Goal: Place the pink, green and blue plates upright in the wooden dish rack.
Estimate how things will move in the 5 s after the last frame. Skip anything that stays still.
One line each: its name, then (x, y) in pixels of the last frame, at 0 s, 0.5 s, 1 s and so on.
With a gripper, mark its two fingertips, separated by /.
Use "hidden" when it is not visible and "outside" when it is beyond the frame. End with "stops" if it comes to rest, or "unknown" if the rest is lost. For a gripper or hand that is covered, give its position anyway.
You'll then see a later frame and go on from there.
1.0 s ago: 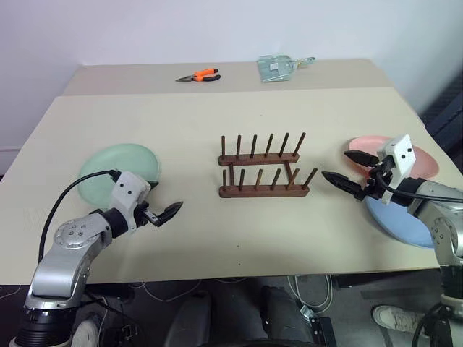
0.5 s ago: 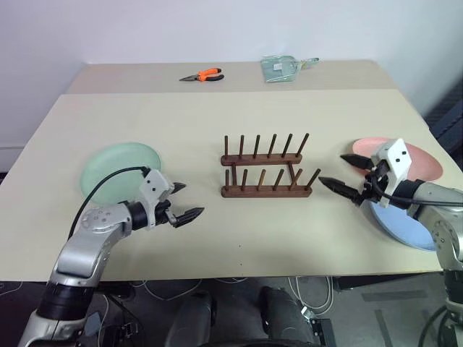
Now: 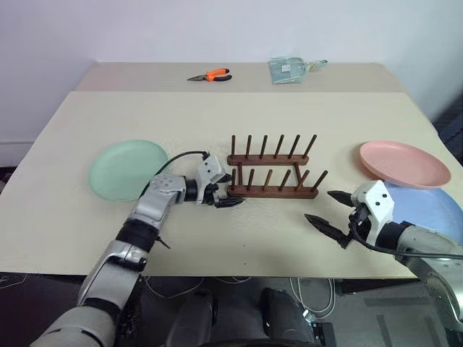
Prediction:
wooden dish rack: (273, 172) (273, 182) (266, 186) (268, 172) (266, 156) (267, 156) (267, 155) (269, 156) (268, 156) (266, 155) (263, 155)
pink plate: (404, 164) (405, 165) (395, 160) (400, 162) (399, 162) (403, 157) (383, 118) (343, 71) (329, 78) (317, 116) (304, 127)
green plate: (128, 170) (129, 171) (119, 174) (125, 172) (125, 172) (125, 172) (125, 172) (128, 171) (126, 172) (124, 173) (119, 174)
blue plate: (423, 218) (424, 218) (413, 212) (419, 215) (417, 215) (417, 215) (418, 214) (422, 215) (421, 214) (418, 213) (415, 210)
left gripper: (233, 177)/(244, 200) (234, 197)/(242, 212) (217, 204)/(221, 216) (242, 209)/(245, 212) (243, 186)/(246, 189) (252, 190)/(256, 195) (253, 188)/(256, 193) (243, 186)/(245, 190) (241, 187)/(244, 191) (238, 186)/(242, 190) (103, 160)/(116, 158)
right gripper: (327, 192)/(304, 215) (335, 202)/(313, 226) (318, 220)/(316, 225) (304, 195)/(302, 198) (336, 165)/(325, 179) (391, 153)/(376, 175) (380, 133)/(375, 139) (343, 86)/(339, 89) (331, 85)/(327, 88) (318, 114)/(314, 116) (382, 31)/(336, 60)

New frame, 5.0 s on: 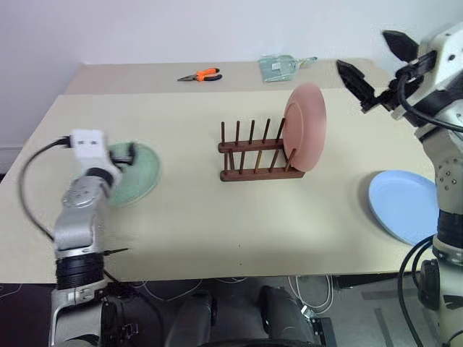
green plate: (119, 174) (125, 171) (182, 103) (216, 98) (249, 52) (258, 84) (268, 116) (268, 129) (270, 129) (272, 129) (268, 129)
blue plate: (415, 210) (420, 214) (415, 211) (412, 209) (416, 212) (416, 212) (416, 212) (412, 209) (415, 198) (372, 11) (225, 78)
left gripper: (103, 160)/(116, 158) (102, 184)/(106, 191) (140, 99)/(144, 103) (172, 87)/(176, 87) (106, 106)/(132, 106) (159, 141)/(180, 147) (212, 175)/(228, 189) (248, 191)/(258, 210) (247, 194)/(257, 214) (227, 185)/(239, 202) (171, 168)/(187, 180)
right gripper: (382, 31)/(336, 60) (239, 130)/(224, 173) (227, 138)/(218, 182) (221, 145)/(220, 147) (253, 91)/(245, 98) (316, 64)/(300, 71) (378, 37)/(355, 45) (374, 192)/(357, 205) (383, 195)/(380, 202) (376, 0)/(366, 0) (225, 44)/(221, 46)

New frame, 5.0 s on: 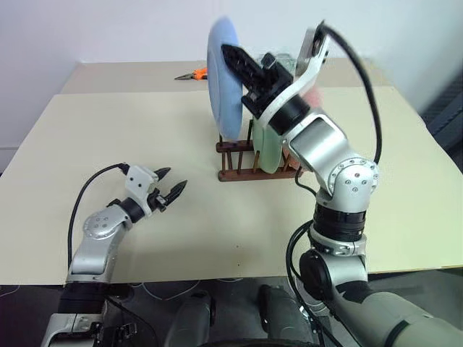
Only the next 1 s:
blue plate: (225, 78) (227, 122) (235, 131)
right gripper: (225, 44)/(221, 46) (222, 71)/(218, 72) (320, 56)/(295, 79)

